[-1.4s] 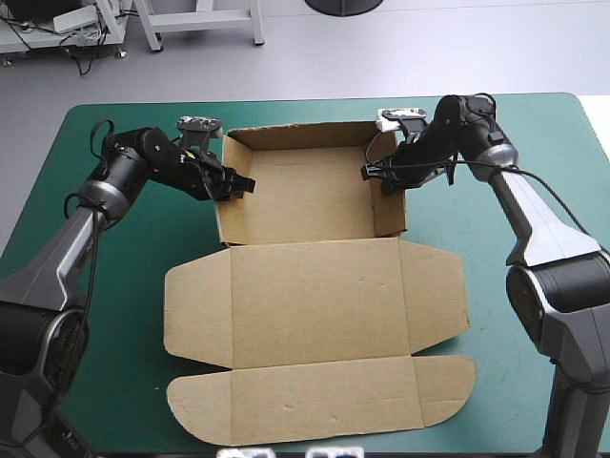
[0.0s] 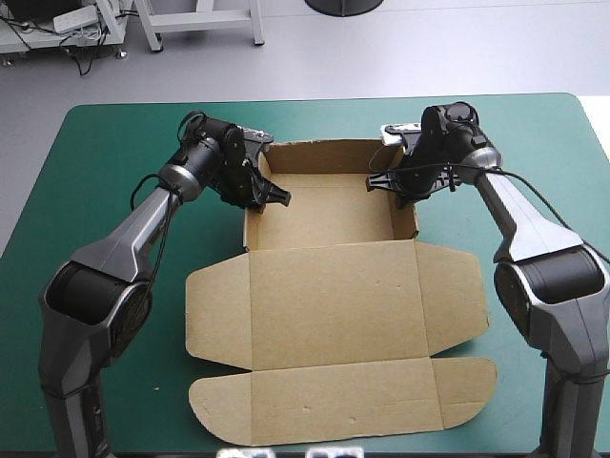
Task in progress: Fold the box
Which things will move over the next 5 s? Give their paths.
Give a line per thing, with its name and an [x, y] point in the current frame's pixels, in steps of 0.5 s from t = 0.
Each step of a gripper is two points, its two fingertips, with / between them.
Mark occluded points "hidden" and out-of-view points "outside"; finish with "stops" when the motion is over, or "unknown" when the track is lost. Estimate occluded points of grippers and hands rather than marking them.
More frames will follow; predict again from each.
brown cardboard box: [339, 298] [340, 297] [340, 297] [339, 296] [338, 296] [338, 296] [338, 296] [338, 296] [351, 292] [373, 286] [395, 279]
left gripper: [251, 211]/[257, 210] [251, 214]/[258, 213] [252, 217]/[258, 216] [256, 206]/[276, 209] [250, 188]/[279, 194] [253, 169]/[272, 171] [241, 183]/[252, 180] [194, 241]/[205, 234] [165, 285]/[170, 265] [149, 319]/[144, 280] [132, 352]/[118, 295]
right gripper: [400, 208]/[409, 205] [400, 208]/[409, 206] [400, 209]/[409, 206] [393, 210]/[418, 205] [395, 196]/[427, 188] [389, 173]/[414, 173] [386, 167]/[407, 171] [399, 181]/[423, 176] [413, 185]/[435, 177] [429, 182]/[445, 176] [444, 180]/[455, 175]

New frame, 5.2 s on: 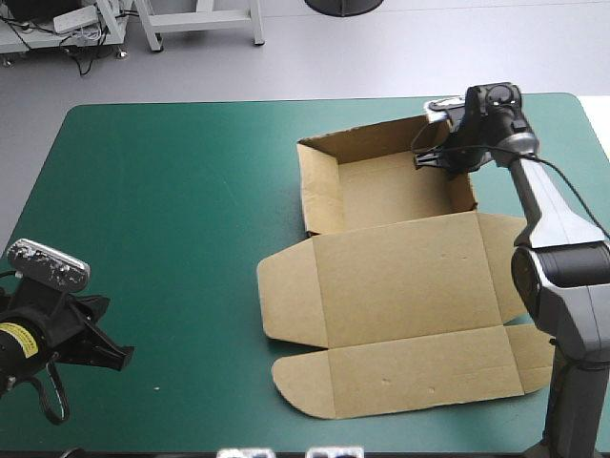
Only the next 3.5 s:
brown cardboard box: [404, 277] [495, 253] [530, 253] stops
right gripper: [451, 178]/[459, 175] [573, 178]/[582, 176] outside outside outside outside [489, 106]/[504, 120] [389, 136]/[400, 137]

